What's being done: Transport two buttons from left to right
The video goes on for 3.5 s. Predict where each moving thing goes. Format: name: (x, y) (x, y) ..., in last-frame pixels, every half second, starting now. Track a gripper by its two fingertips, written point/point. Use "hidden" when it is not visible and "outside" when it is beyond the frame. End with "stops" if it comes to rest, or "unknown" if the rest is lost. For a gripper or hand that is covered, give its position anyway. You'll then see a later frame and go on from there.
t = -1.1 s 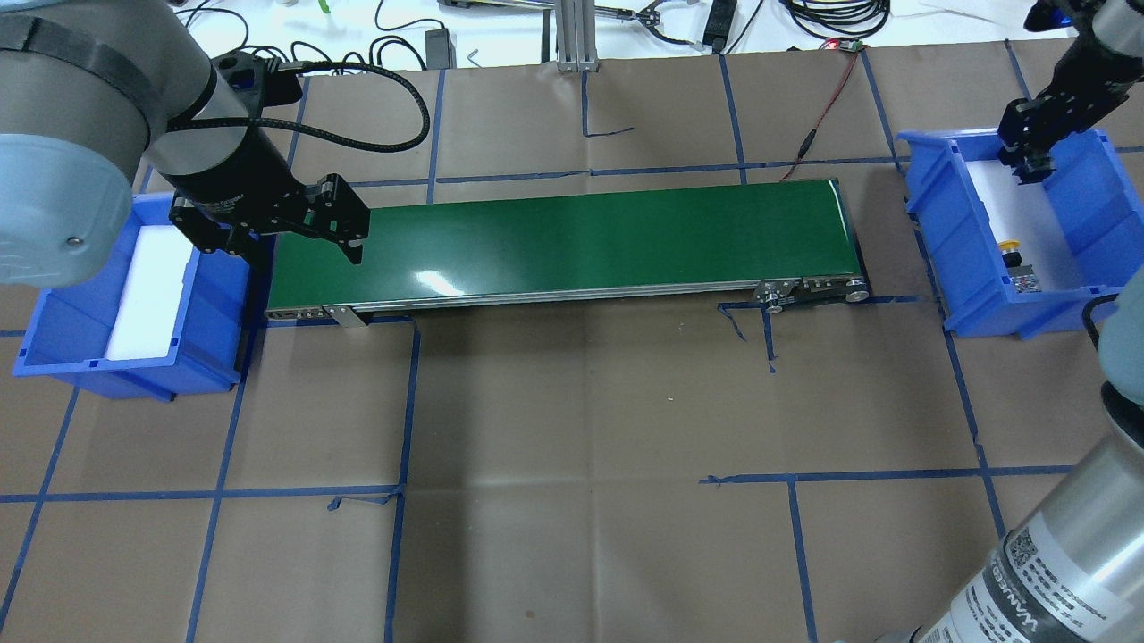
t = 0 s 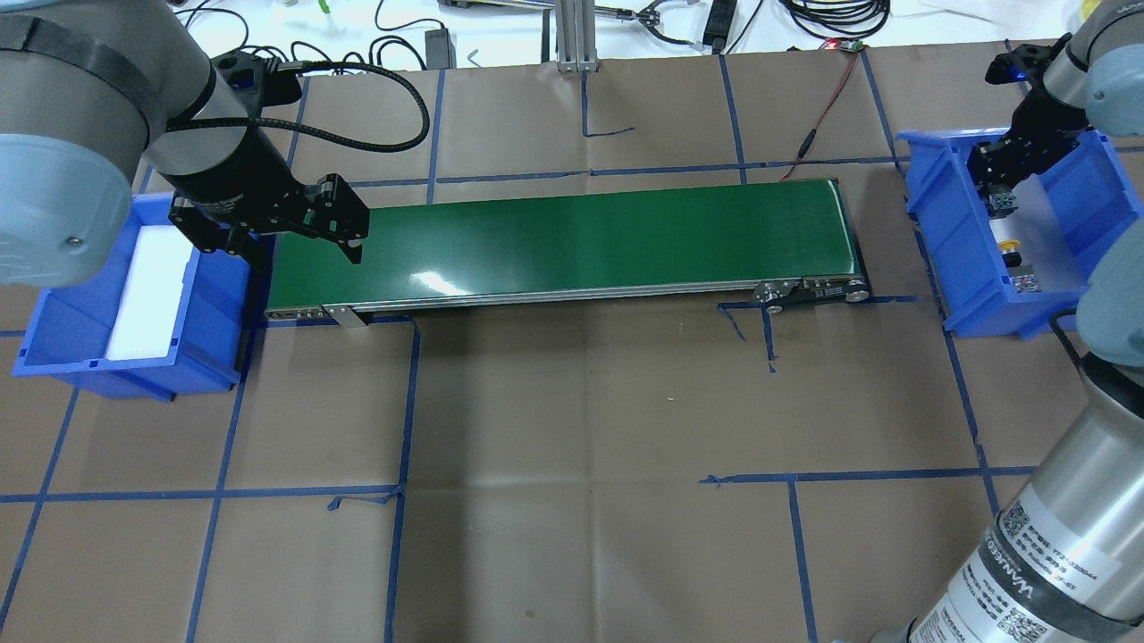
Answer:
robot's right gripper: (976, 192)/(1004, 188) (977, 171)/(1034, 162) (1001, 114)/(1070, 98) (951, 87)/(1038, 84) (844, 151)/(940, 155) (825, 197)/(926, 203) (805, 209)/(904, 212) (804, 212)/(902, 214)

